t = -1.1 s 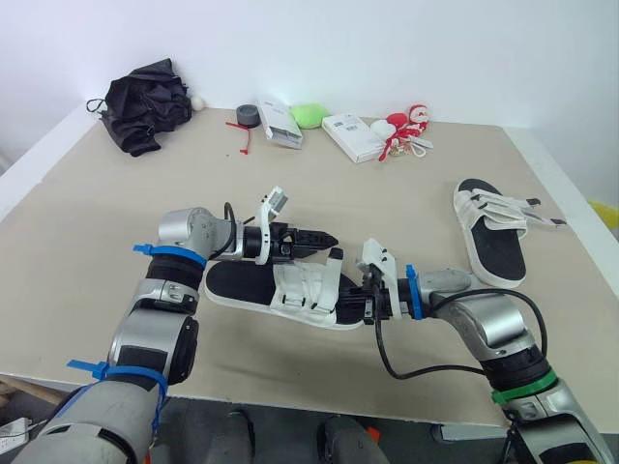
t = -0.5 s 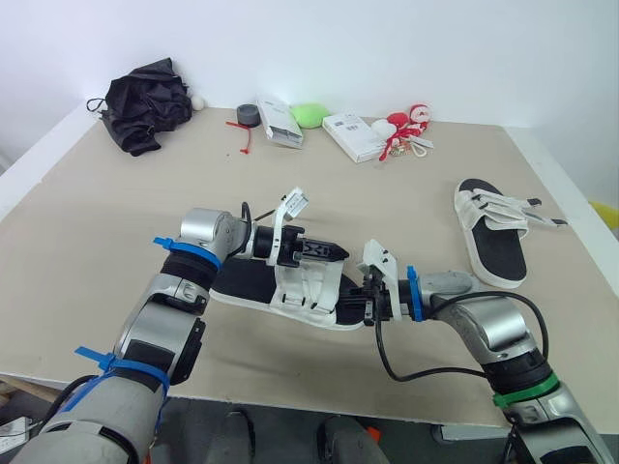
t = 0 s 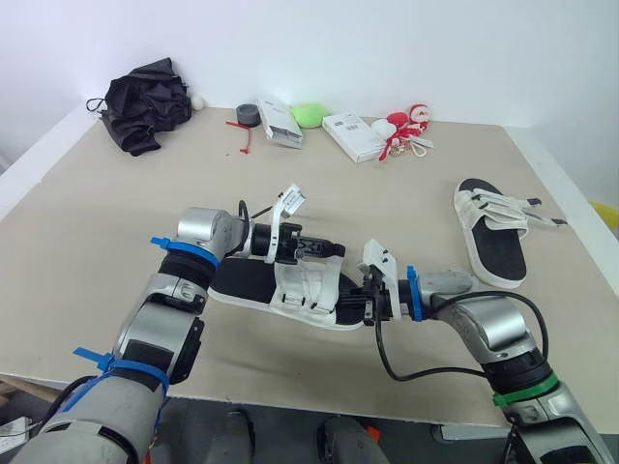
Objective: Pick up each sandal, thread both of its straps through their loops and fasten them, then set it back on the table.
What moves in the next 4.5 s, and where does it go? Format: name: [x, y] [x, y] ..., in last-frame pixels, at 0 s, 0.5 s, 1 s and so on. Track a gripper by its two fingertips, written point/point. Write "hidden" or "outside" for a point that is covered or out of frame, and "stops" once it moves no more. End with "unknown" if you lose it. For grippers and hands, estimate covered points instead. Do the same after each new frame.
white sandal with black insole: [284, 292] [284, 292] [284, 292] [284, 292] [283, 285] [282, 280] [282, 280] [282, 280] [181, 220] [155, 218]
left gripper: [345, 248]/[343, 253] [331, 253]/[330, 257] [322, 258]/[321, 262] [315, 248]/[312, 253] [284, 241]/[284, 255] [268, 251]/[273, 271] [274, 269]/[281, 286] [280, 286]/[288, 301] [189, 204]/[200, 207] [156, 207]/[171, 212]
right gripper: [336, 295]/[336, 305] [334, 295]/[334, 305] [333, 295]/[333, 306] [333, 295]/[333, 306] [338, 284]/[338, 291] [342, 277]/[343, 282] [346, 279]/[346, 284] [349, 280]/[350, 285] [324, 223]/[324, 227] [297, 234]/[296, 238]

